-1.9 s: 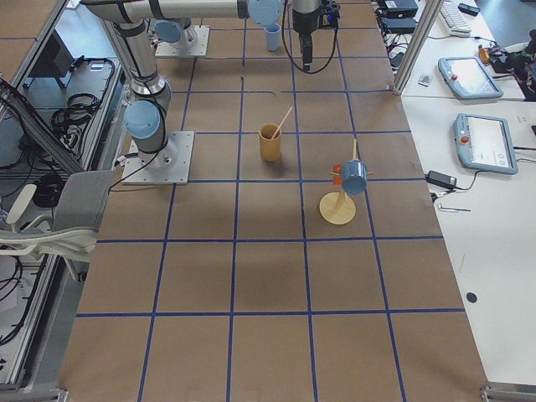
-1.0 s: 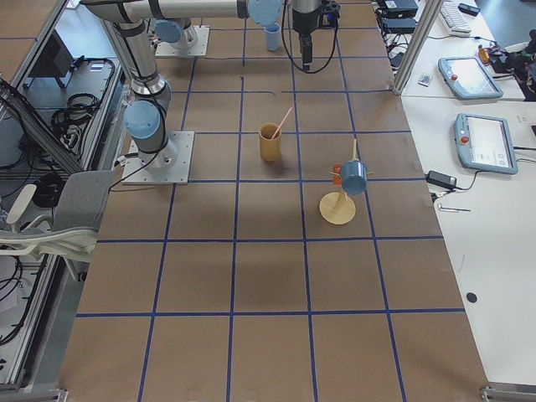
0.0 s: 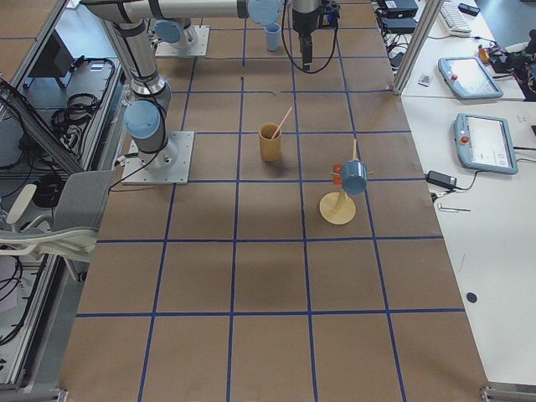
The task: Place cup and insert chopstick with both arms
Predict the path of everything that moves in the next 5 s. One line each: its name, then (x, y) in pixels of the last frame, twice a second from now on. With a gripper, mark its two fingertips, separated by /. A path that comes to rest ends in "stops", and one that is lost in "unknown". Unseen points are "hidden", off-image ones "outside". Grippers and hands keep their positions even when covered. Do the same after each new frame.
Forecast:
light blue cup: (272, 37) (272, 37) (272, 37) (272, 37) (272, 37) (272, 38) (273, 40) (273, 42) (268, 59) (263, 70) (260, 79)
left gripper: outside outside (273, 22)/(273, 17) (273, 25)/(273, 20) (272, 29)/(272, 25) (272, 31)/(272, 28) (273, 32)/(273, 29) (273, 33)/(273, 30) (268, 50)/(268, 47) (263, 62)/(263, 58) (260, 70)/(260, 65)
right gripper: (307, 70)/(307, 65) (307, 70)/(307, 65) (307, 70)/(307, 65) (307, 70)/(307, 65) (307, 70)/(307, 65) (307, 71)/(307, 66) (307, 72)/(307, 67) (307, 73)/(307, 68) (307, 80)/(307, 75) (305, 99)/(305, 93) (301, 117)/(301, 110)

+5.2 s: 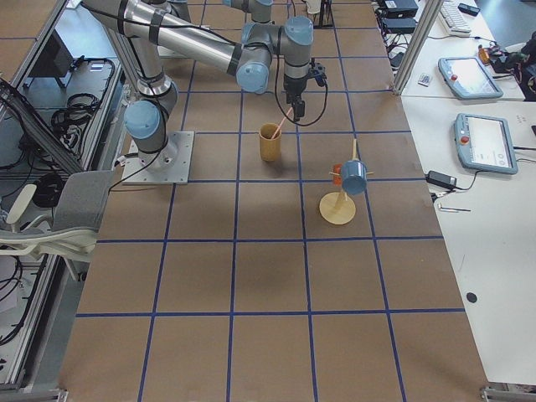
pink chopstick: (278, 129) (277, 129) (276, 129) (279, 116) (284, 96) (285, 78) (285, 59) (280, 48) (265, 52) (259, 59) (265, 71)
left gripper: (260, 69)/(260, 64) (270, 51)/(270, 46) (280, 32)/(280, 28) outside outside outside outside outside outside outside outside
right gripper: (296, 121)/(296, 114) (294, 119)/(294, 113) (291, 116)/(291, 112) (292, 99)/(292, 96) (296, 76)/(296, 73) (294, 59)/(294, 56) (292, 42)/(292, 40) (286, 33)/(286, 30) (271, 35)/(271, 32) (265, 42)/(265, 40) (267, 46)/(267, 41)

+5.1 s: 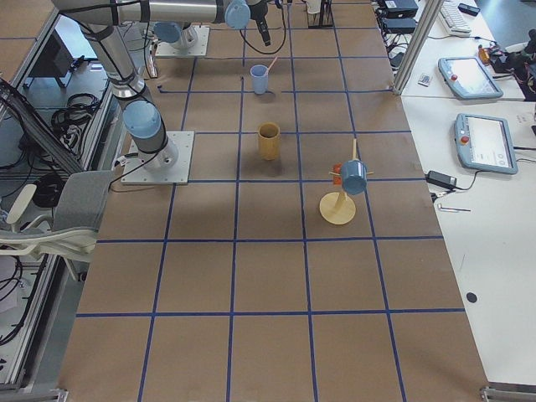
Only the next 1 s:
right gripper: (268, 46)/(268, 41) (277, 42)/(277, 37) (288, 55)/(288, 50)

